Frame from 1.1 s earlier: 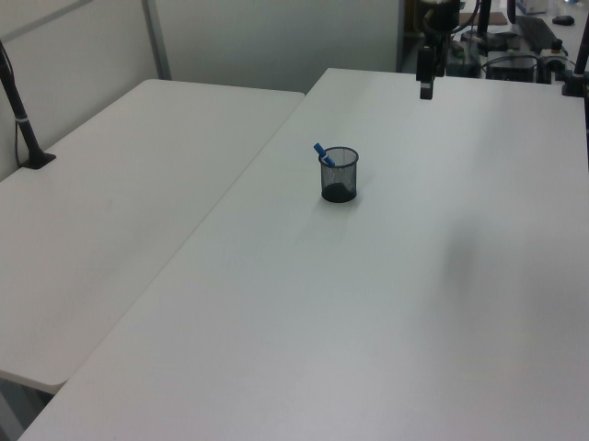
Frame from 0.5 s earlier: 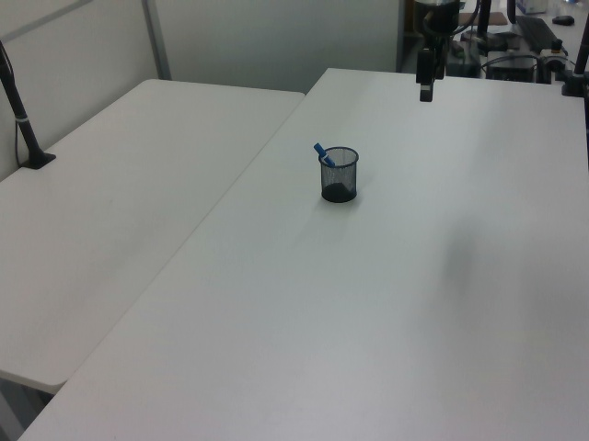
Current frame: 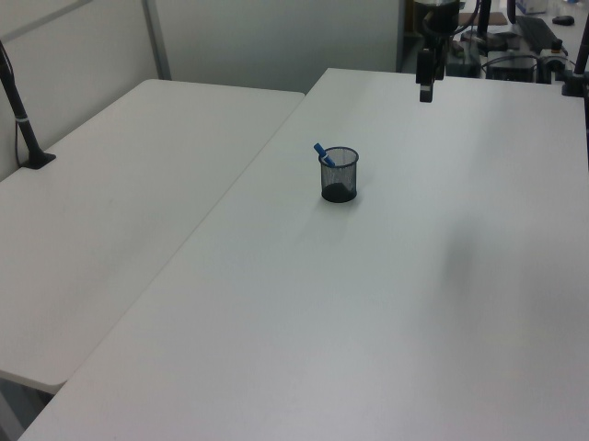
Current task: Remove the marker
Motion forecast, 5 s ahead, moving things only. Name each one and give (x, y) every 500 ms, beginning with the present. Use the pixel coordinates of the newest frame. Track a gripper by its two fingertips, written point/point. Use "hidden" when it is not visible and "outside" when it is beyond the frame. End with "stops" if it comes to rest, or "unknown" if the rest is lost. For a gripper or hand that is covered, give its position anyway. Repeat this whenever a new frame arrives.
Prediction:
blue and white marker: (335, 169) (335, 169) (335, 169) (335, 169) (335, 169) (335, 169) (335, 168) (335, 166) (331, 137) (340, 140) (354, 161)
gripper: (437, 80)/(426, 100) (415, 82)/(402, 102) (379, 86)/(363, 103) (352, 108)/(337, 127) (334, 129)/(320, 148) (323, 139)/(313, 150) (319, 143)/(314, 149) (319, 145)/(315, 149) (314, 113)/(310, 117) (325, 90)/(321, 94) (330, 139)/(327, 144)

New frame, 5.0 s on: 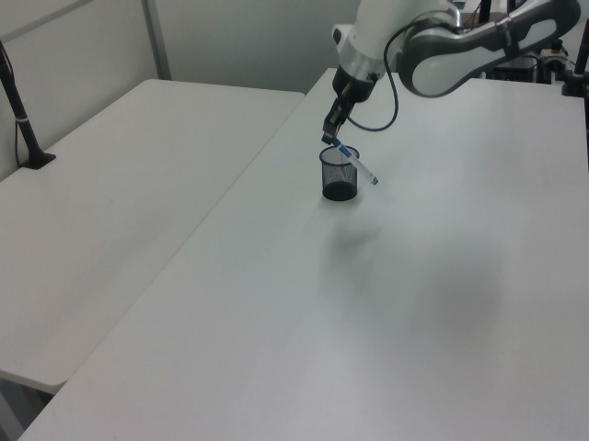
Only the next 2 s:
blue and white marker: (354, 160) (358, 199) (359, 227) stops
gripper: (330, 137)/(326, 142) (332, 179)/(329, 184) (335, 193)/(330, 205) (354, 164)/(341, 191) (405, 112)/(394, 136)

